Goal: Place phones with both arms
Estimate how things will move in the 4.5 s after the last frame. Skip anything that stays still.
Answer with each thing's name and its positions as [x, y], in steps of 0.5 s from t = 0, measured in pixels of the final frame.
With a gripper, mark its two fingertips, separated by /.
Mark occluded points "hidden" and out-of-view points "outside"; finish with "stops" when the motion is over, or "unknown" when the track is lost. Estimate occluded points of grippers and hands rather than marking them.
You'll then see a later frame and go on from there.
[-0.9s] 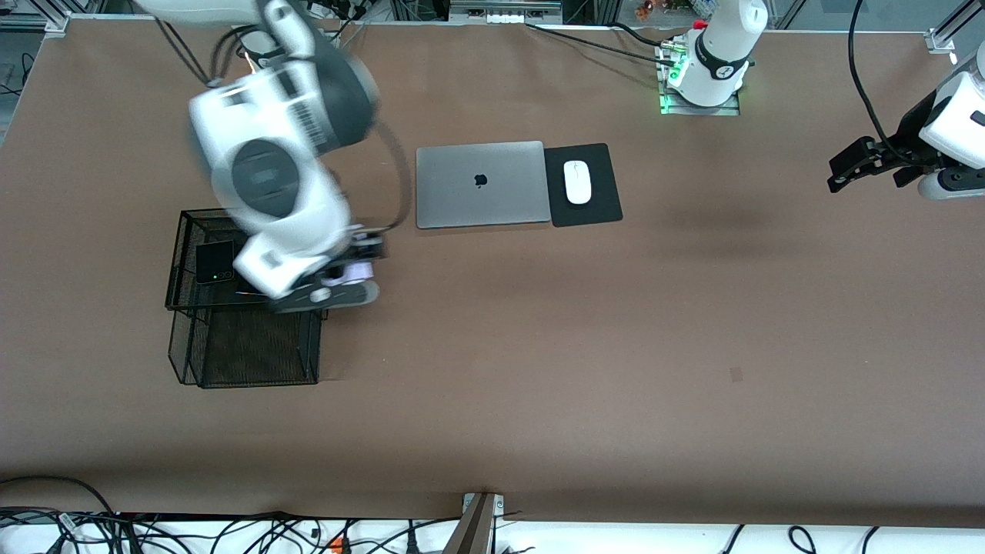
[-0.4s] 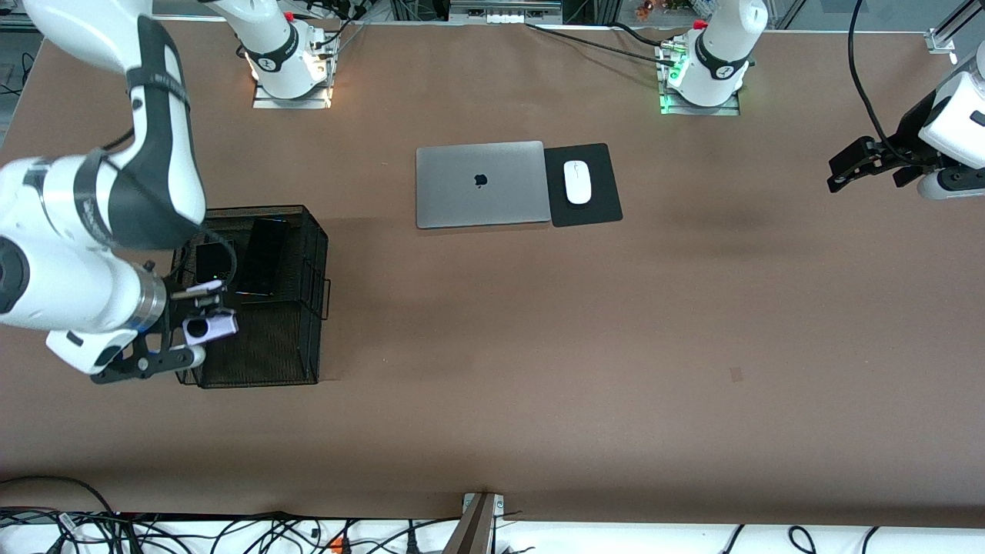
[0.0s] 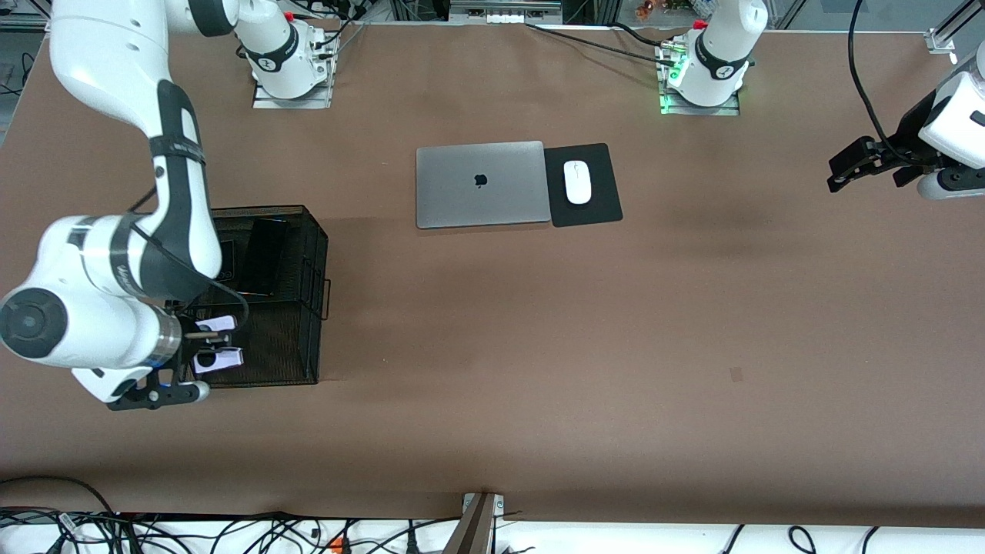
lavender flip phone: [217, 343] [237, 347] [249, 348] stops
robot's right gripper: [196, 348]/[240, 345] [218, 352]/[258, 351] [223, 349]/[267, 349] [207, 348]/[253, 348] [163, 302]/[216, 301] [106, 238]/[163, 238] [72, 195]/[132, 198] [62, 180]/[125, 185] [69, 181]/[130, 185] [72, 181]/[132, 185]

